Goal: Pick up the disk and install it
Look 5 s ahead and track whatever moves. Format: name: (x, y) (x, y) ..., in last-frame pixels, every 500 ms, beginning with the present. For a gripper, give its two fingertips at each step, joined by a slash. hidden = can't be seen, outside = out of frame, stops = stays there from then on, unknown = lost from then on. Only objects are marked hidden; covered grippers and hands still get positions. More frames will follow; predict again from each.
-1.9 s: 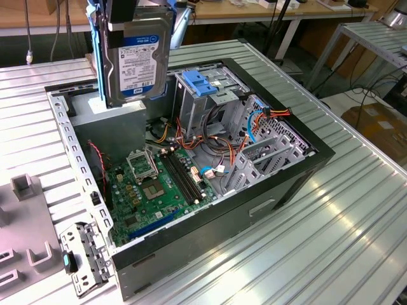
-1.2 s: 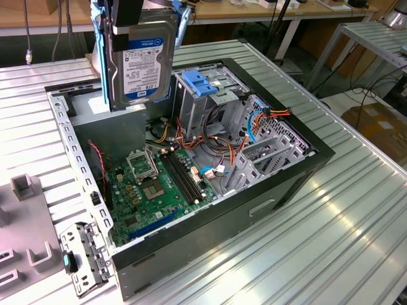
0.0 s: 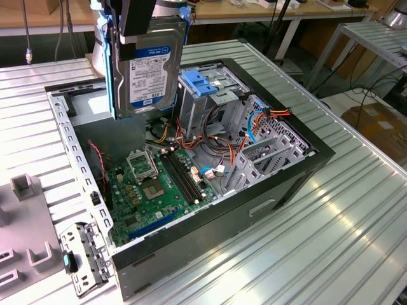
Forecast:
hard drive in blue caddy: (146, 66) (150, 72) (155, 77) (160, 81) (168, 86) (177, 89) (188, 88) (191, 88) (193, 88) (202, 90) (211, 92)
gripper: (120, 49)/(128, 61) (124, 55)/(133, 67) (128, 59)/(137, 72) (132, 65)/(142, 78) (139, 73)/(148, 87) (154, 74)/(164, 87) (168, 72)/(178, 85) (168, 72)/(179, 84) (168, 72)/(179, 84) (170, 73)/(180, 86) (183, 82)/(194, 95)

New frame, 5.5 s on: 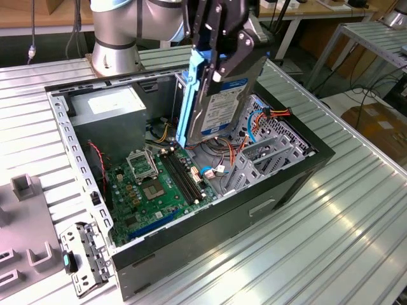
hard drive in blue caddy: (221, 95) (225, 94) (230, 93) (235, 92) (240, 93) (248, 100) (258, 102) (267, 103) (270, 105) (274, 106) (278, 108)
gripper: (201, 81)/(212, 94) (220, 78)/(231, 90) (222, 77)/(233, 90) (222, 77)/(233, 90) (222, 77)/(233, 90) (232, 86)/(244, 99) (248, 88)/(261, 101) (259, 89)/(271, 101) (269, 88)/(281, 100) (274, 89)/(286, 101) (273, 92)/(285, 103)

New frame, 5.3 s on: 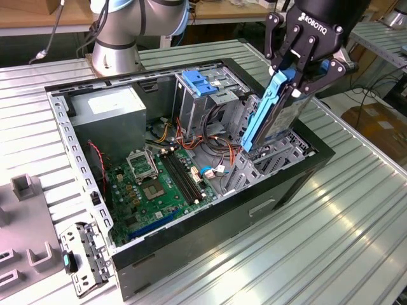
hard drive in blue caddy: (280, 109) (282, 111) (282, 113) (281, 115) (280, 116) (280, 117) (280, 118) (280, 118) (271, 134) (258, 163) (258, 163)
gripper: (274, 93)/(286, 104) (275, 95)/(287, 107) (276, 99)/(288, 110) (276, 101)/(287, 113) (275, 103)/(287, 114) (275, 104)/(286, 115) (275, 104)/(286, 115) (275, 104)/(286, 115) (274, 103)/(287, 116) (273, 103)/(287, 118) (272, 111)/(282, 122)

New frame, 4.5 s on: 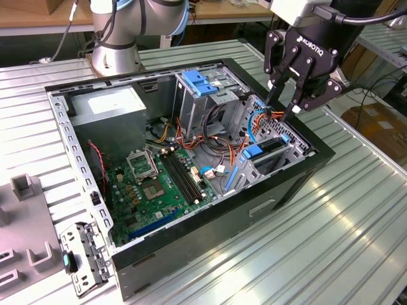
gripper: (273, 103)/(287, 118) (272, 111)/(282, 122) (275, 116)/(278, 119) (276, 118)/(276, 118) (276, 118)/(276, 118) (276, 118)/(276, 118) (277, 118)/(277, 118) (280, 116)/(281, 116) (288, 114)/(288, 114) (292, 113)/(292, 113) (292, 114)/(292, 114)

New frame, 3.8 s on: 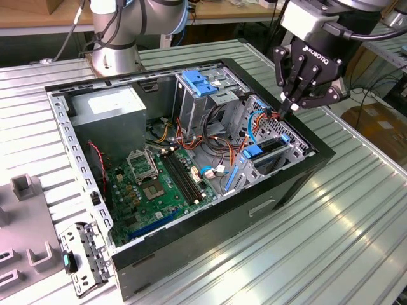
gripper: (285, 115)/(285, 115) (291, 112)/(291, 113) (292, 113)/(292, 113) (292, 114)/(293, 114) (300, 112)/(300, 112) (306, 108)/(306, 108) (306, 106)/(307, 106) (305, 107)/(306, 107) (301, 106)/(304, 108) (295, 102)/(300, 105) (291, 102)/(301, 108)

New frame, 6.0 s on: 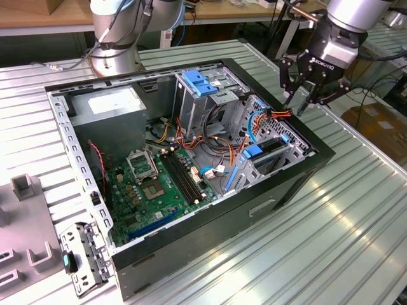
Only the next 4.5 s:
gripper: (287, 105)/(300, 111) (287, 107)/(300, 112) (287, 108)/(300, 112) (286, 110)/(299, 113) (291, 110)/(295, 111) (292, 109)/(295, 110) (290, 110)/(293, 111) (289, 110)/(293, 111) stops

